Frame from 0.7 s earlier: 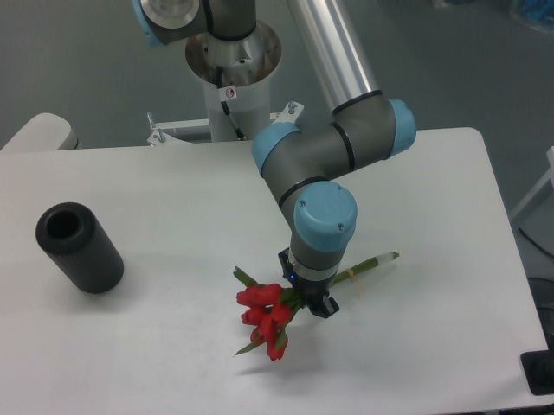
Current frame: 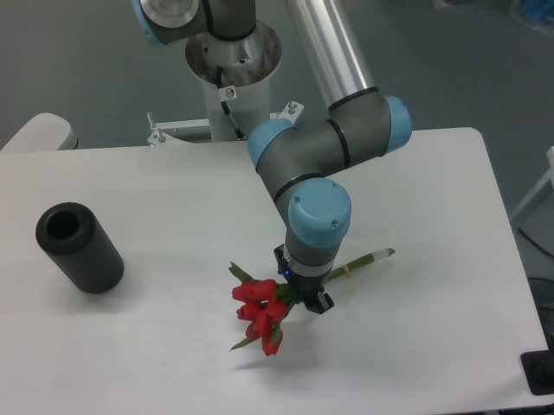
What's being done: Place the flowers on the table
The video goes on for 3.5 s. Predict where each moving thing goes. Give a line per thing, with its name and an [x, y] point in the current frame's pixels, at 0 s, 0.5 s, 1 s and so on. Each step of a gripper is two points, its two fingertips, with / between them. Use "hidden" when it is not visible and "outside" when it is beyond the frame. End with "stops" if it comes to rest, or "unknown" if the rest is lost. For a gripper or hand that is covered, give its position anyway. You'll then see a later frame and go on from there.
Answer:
red tulip bouquet: [299, 294] [284, 265] [268, 238] [259, 232] stops
gripper: [300, 298]/[297, 294] [286, 273]/[283, 269] [269, 241]/[267, 236] [261, 244]/[249, 212] [268, 253]/[253, 213] [293, 278]/[275, 236] [332, 312]/[310, 269] [356, 335]/[329, 293]

